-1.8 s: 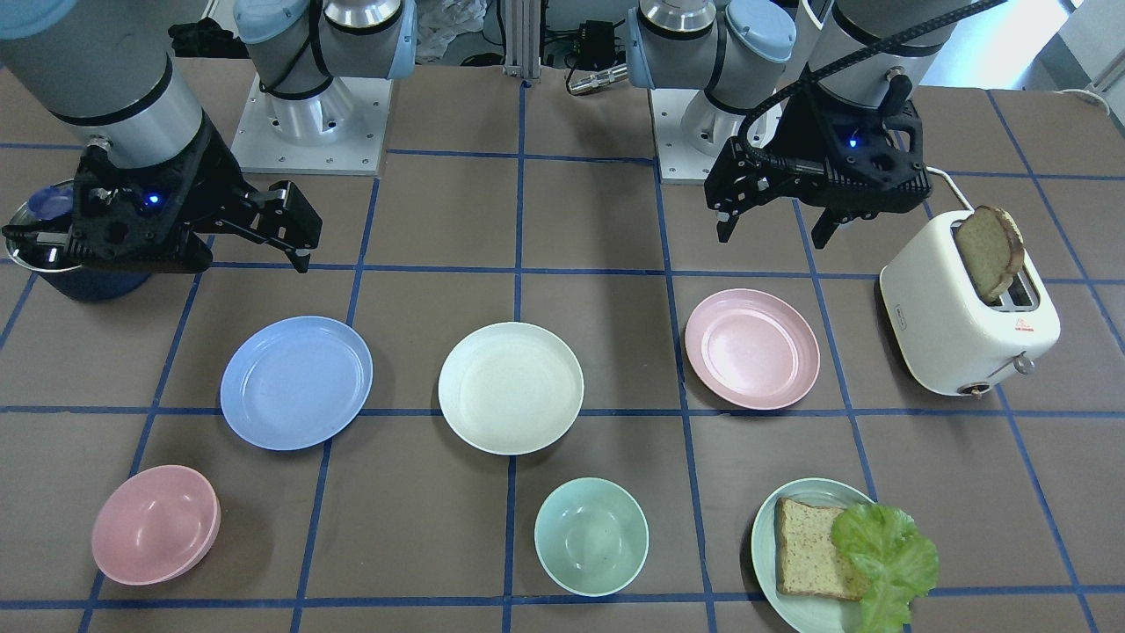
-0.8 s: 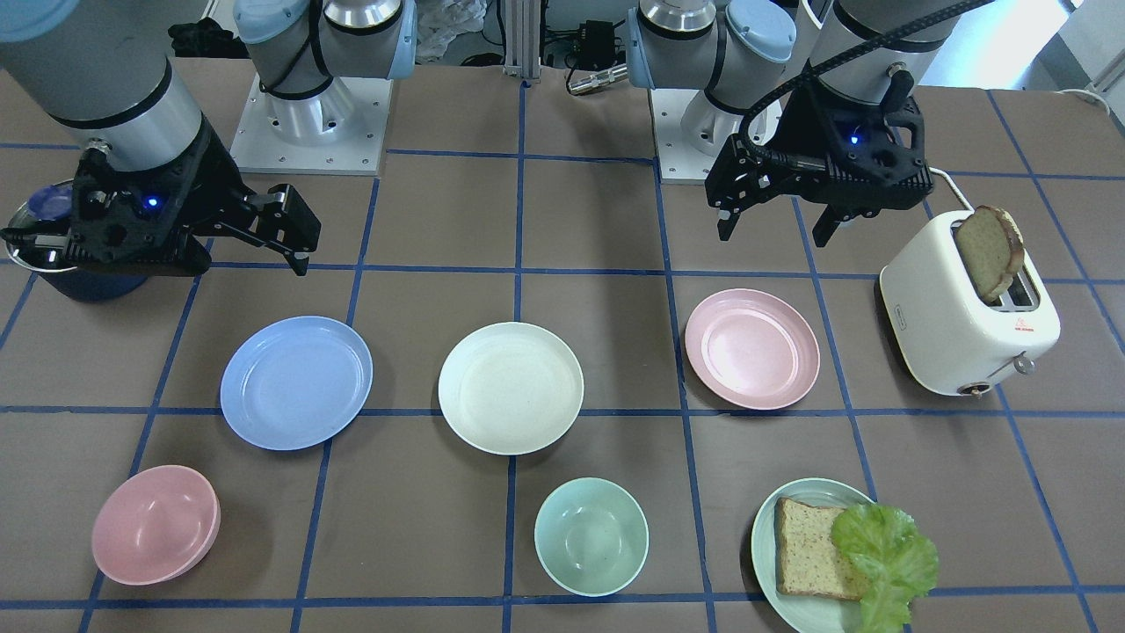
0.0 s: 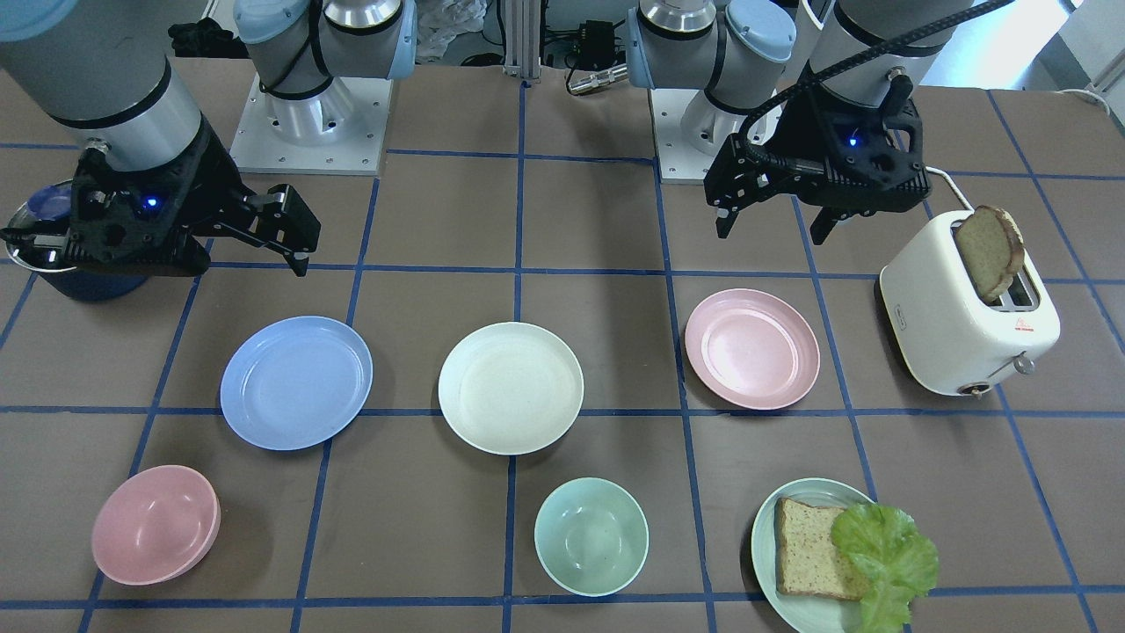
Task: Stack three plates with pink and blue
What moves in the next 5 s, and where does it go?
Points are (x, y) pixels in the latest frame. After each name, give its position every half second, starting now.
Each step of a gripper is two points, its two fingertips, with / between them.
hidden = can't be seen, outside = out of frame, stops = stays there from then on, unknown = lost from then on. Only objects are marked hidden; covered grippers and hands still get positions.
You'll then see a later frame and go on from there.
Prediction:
pink plate: (752, 348) (752, 348) (752, 348) (752, 348) (751, 358) (749, 368) (692, 371) (617, 372) (543, 373) (518, 377) (513, 383)
robot's left gripper: (810, 241)/(724, 236) (778, 273)/(701, 270) (735, 325)/(672, 322) (715, 338)/(659, 336) (694, 349)/(677, 349) (693, 359)/(688, 358) (625, 371)/(621, 371) (501, 366)/(497, 366) (462, 372)/(459, 372) (460, 371)/(440, 373) (494, 370)/(427, 375)
robot's right gripper: (301, 269)/(210, 267) (301, 269)/(210, 267) (280, 273)/(187, 274) (227, 291)/(137, 292) (201, 305)/(117, 304) (208, 330)/(131, 329) (229, 343)/(157, 344) (238, 357)/(173, 361) (243, 363)/(182, 367) (247, 372)/(188, 375) (245, 376)/(192, 379)

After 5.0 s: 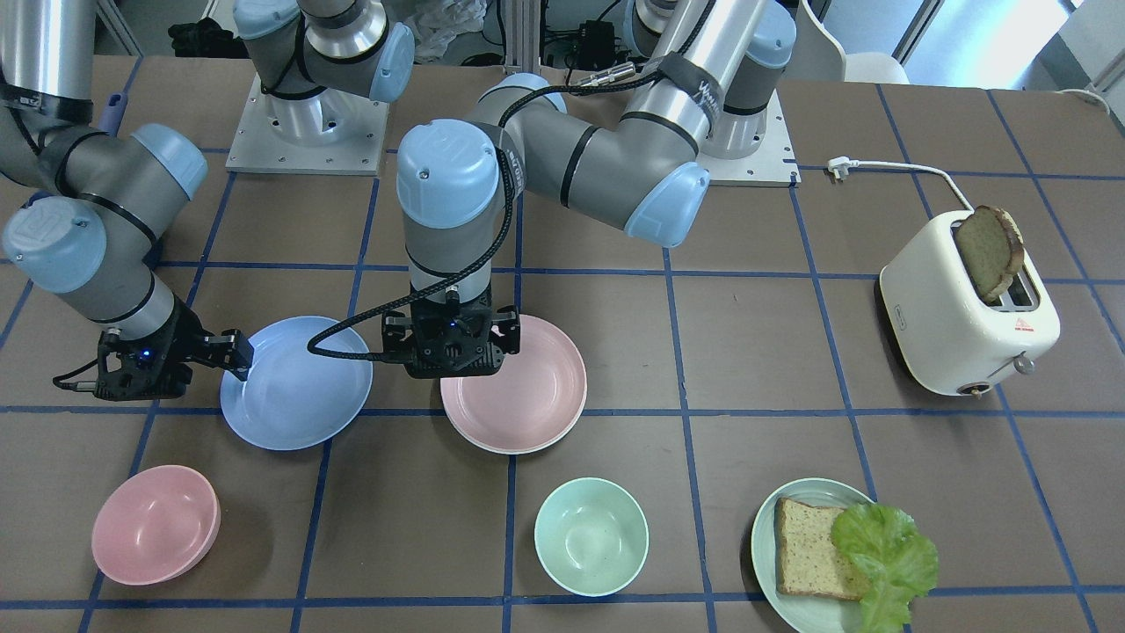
blue plate: (295, 382) (295, 382) (295, 382) (292, 383) (286, 385) (282, 383) (277, 381) (318, 383) (383, 387) (420, 387) (447, 384)
robot's left gripper: (488, 370)/(425, 374) (623, 363)/(545, 377) (723, 292)/(641, 304) (740, 272)/(654, 276) (759, 265)/(674, 269) (772, 270)/(686, 269) (777, 263)/(690, 259) (778, 258)/(691, 254) stops
robot's right gripper: (245, 375)/(192, 378) (241, 378)/(195, 381) (237, 383)/(201, 385) (224, 386)/(207, 387) (215, 385)/(213, 385) (205, 383)/(203, 383) (202, 382)/(200, 382) (255, 383)/(252, 383) (307, 379)/(305, 379) (347, 373)/(344, 373) (380, 366)/(378, 366)

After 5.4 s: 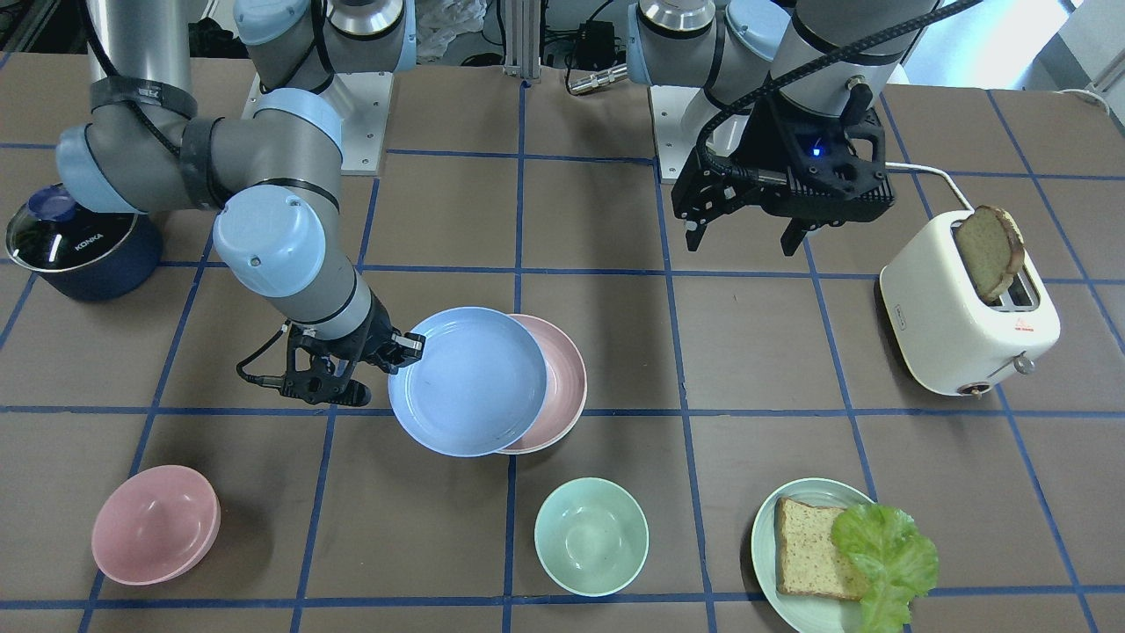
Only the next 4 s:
blue plate: (468, 382) (481, 383) (494, 384) (506, 385) (513, 386) (519, 388) (520, 390) (516, 387) (513, 383)
robot's right gripper: (401, 366)/(398, 365) (424, 363)/(422, 362) (432, 367)/(430, 367) (436, 367)/(434, 367) (445, 365)/(443, 364) (451, 369)/(449, 369) (450, 371)/(448, 371) (449, 370)/(444, 369) (455, 371)/(437, 369)

